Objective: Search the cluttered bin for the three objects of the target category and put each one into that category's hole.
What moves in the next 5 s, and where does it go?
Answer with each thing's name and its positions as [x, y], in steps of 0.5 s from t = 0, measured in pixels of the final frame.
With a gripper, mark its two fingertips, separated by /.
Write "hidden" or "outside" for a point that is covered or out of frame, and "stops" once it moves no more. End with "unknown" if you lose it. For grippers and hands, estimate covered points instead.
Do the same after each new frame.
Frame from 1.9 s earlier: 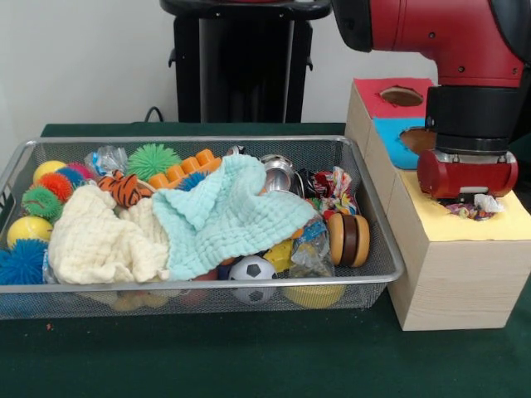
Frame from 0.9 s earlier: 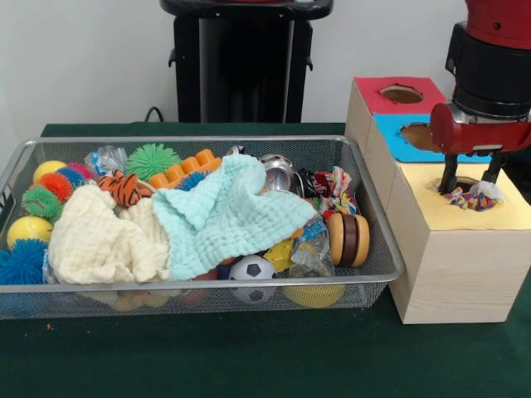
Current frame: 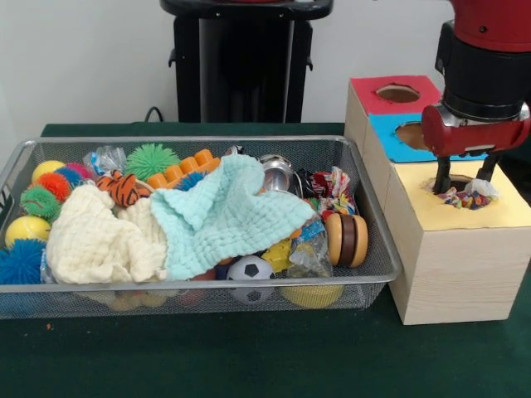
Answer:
crumpled colorful wrapper: [468, 196] [460, 194] [460, 194] [465, 211] hidden hidden hidden hidden hidden hidden hidden
gripper: [469, 199]/[442, 203] [462, 197]/[434, 204] [462, 198]/[435, 207] [455, 186]/[454, 186] [473, 152]/[473, 152] [342, 160]/[342, 160] [258, 184]/[258, 184] [339, 175]/[339, 175] [334, 211]/[334, 211] [328, 225]/[327, 225] [334, 219]/[309, 225]

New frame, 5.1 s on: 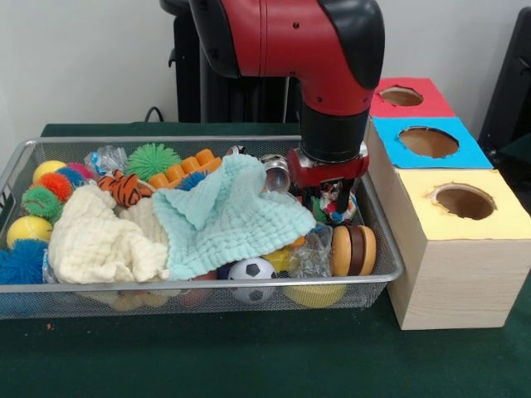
crumpled polka-dot wrapper: [337, 200] [336, 197] [336, 197] [337, 198] [334, 194] [331, 194] [330, 198] [347, 126] [383, 70] [479, 121] [510, 156]
gripper: [335, 215]/[310, 221] [352, 183]/[325, 189] [360, 204]/[333, 211] [354, 219]/[328, 225] [348, 195]/[323, 201] [342, 192]/[331, 195] [337, 203]/[337, 203] [353, 132]/[353, 132] [392, 68]/[392, 68] [491, 114]/[491, 114] outside

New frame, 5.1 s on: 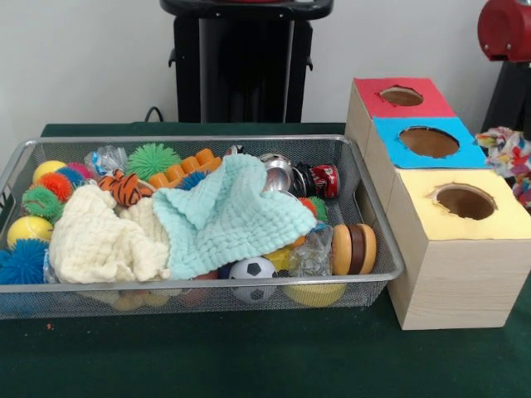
crumpled polka-dot wrapper: [513, 162] [483, 193] [465, 198] [467, 188] [478, 184] [488, 181] [495, 179] stops
gripper: outside [503, 182]/[503, 182] [464, 184]/[464, 184] [469, 166]/[469, 166] [477, 167]/[470, 168] [479, 167]/[448, 174] [464, 170]/[464, 170] [469, 168]/[469, 168] [460, 138]/[460, 138] [468, 107]/[468, 107] outside

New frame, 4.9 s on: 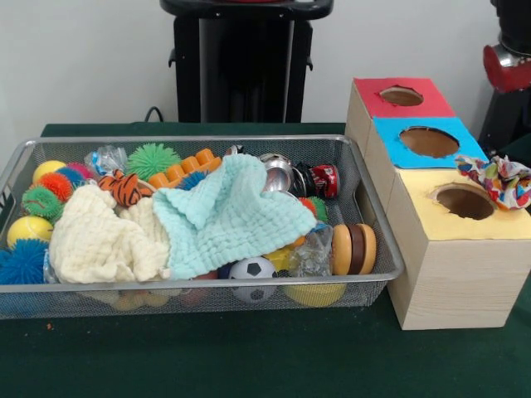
gripper: outside outside outside [512, 168]/[512, 168] [509, 169]/[509, 169] [486, 168]/[486, 168] [459, 164]/[459, 164] [441, 163]/[441, 163] [452, 105]/[452, 105] [524, 84]/[524, 84] outside

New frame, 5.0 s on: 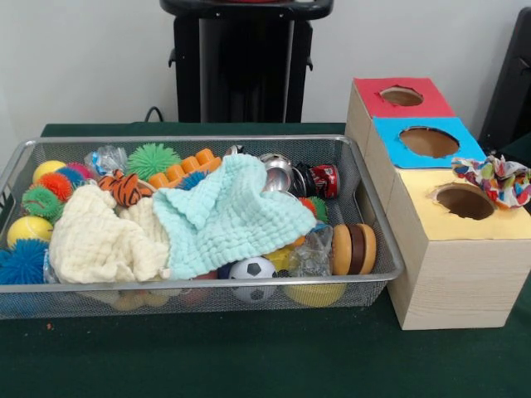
crumpled polka-dot wrapper: [496, 180] [496, 180] [496, 180] [496, 180] [495, 180] [494, 181] [486, 187] [481, 190] stops
gripper: outside outside [529, 167]/[529, 167] [512, 173]/[512, 173] [496, 174]/[496, 174] [497, 166]/[497, 166] [465, 163]/[465, 163] [436, 157]/[436, 157] [438, 152]/[438, 152] [475, 148]/[475, 148] [474, 156]/[474, 156]

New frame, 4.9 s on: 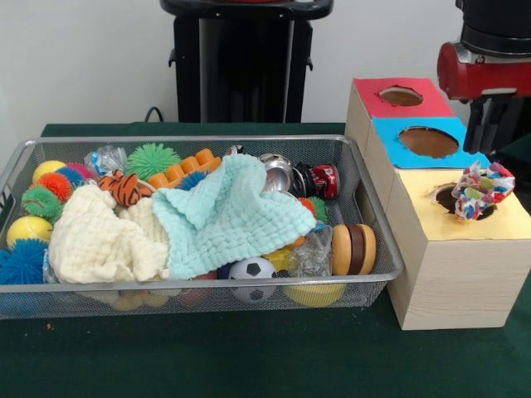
crumpled polka-dot wrapper: [481, 190] [481, 191] [481, 193] [481, 193] [480, 194] [471, 199] [466, 198] hidden hidden hidden hidden
gripper: [475, 152]/[475, 152] [477, 191]/[477, 191] [466, 224]/[466, 224] [469, 221]/[469, 221] [468, 219]/[468, 219] [444, 207]/[444, 207] [443, 210]/[443, 210] [441, 163]/[441, 163] [432, 123]/[432, 123] [362, 156]/[362, 156] [238, 172]/[209, 173]

